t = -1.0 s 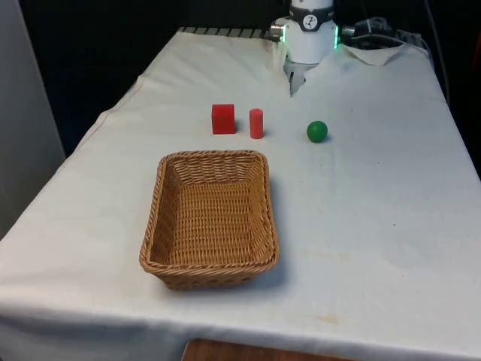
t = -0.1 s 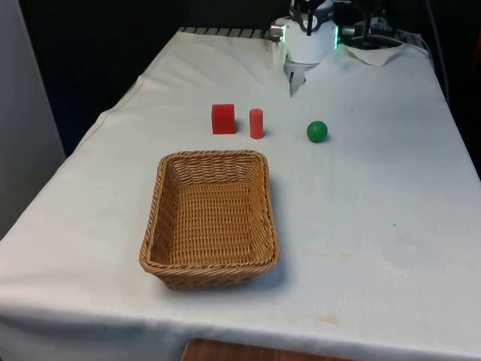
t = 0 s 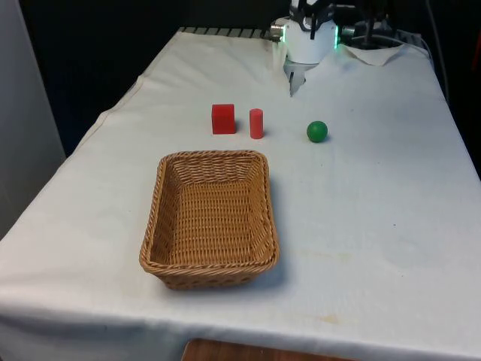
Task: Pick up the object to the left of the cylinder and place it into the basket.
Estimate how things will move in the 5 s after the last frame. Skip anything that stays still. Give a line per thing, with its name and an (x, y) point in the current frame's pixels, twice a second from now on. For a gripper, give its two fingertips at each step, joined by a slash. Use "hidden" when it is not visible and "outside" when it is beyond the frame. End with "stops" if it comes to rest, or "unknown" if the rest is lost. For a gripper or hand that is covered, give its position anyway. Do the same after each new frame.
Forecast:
green ball: (317, 132) (317, 132) (317, 132) (317, 132) (317, 132) (317, 132) (317, 132) (313, 130) (309, 128) (304, 123) (293, 119)
black two-finger gripper: (312, 39)/(368, 44) (317, 52)/(370, 58) (316, 66)/(367, 72) (311, 80)/(360, 84) (304, 96)/(349, 99) (296, 110)/(341, 114) (289, 125)/(333, 129) (290, 127)/(327, 131) (291, 129)/(322, 132) (292, 127)/(316, 130) (279, 124)/(306, 127)

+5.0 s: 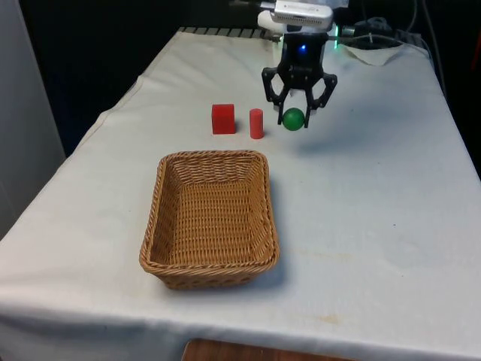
green ball: (293, 119) (274, 120) (256, 129) (237, 147) (219, 174) (203, 192) (192, 194) (185, 196) stops
black two-finger gripper: (279, 124)/(306, 127) (259, 126)/(287, 130) (240, 133)/(269, 139) (220, 151)/(250, 158) (202, 176)/(231, 185) (188, 189)/(225, 201) (180, 183)/(233, 200) (176, 176)/(230, 192) (176, 154)/(230, 169) (177, 126)/(232, 140) (178, 109)/(234, 121)

